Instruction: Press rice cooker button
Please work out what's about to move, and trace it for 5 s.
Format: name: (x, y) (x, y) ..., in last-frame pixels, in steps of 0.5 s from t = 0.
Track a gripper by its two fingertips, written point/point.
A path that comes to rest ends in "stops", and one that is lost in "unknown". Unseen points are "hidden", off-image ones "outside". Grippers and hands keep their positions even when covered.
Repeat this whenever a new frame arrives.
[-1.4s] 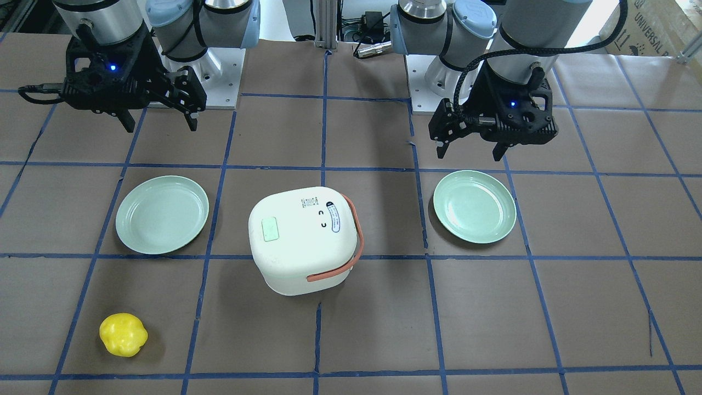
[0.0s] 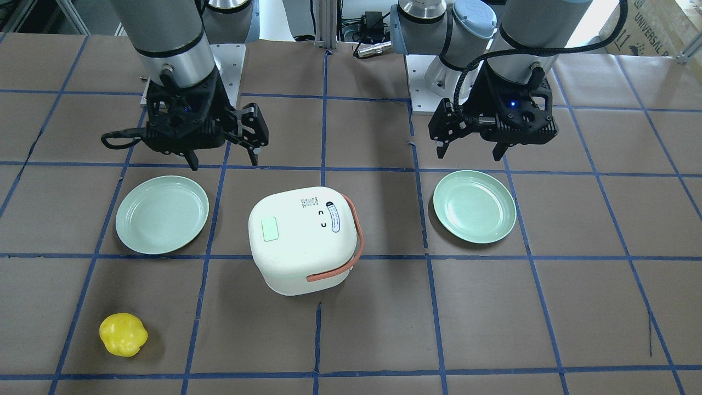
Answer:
robot's right gripper: (251, 163)/(197, 166) (268, 197)/(243, 199) (260, 221)/(259, 221) (262, 232)/(262, 232) (265, 235)/(265, 235) (265, 234)/(264, 234) (267, 198)/(232, 199) (267, 162)/(203, 165) (240, 127)/(182, 127) (200, 124)/(145, 121) (192, 126)/(137, 122)

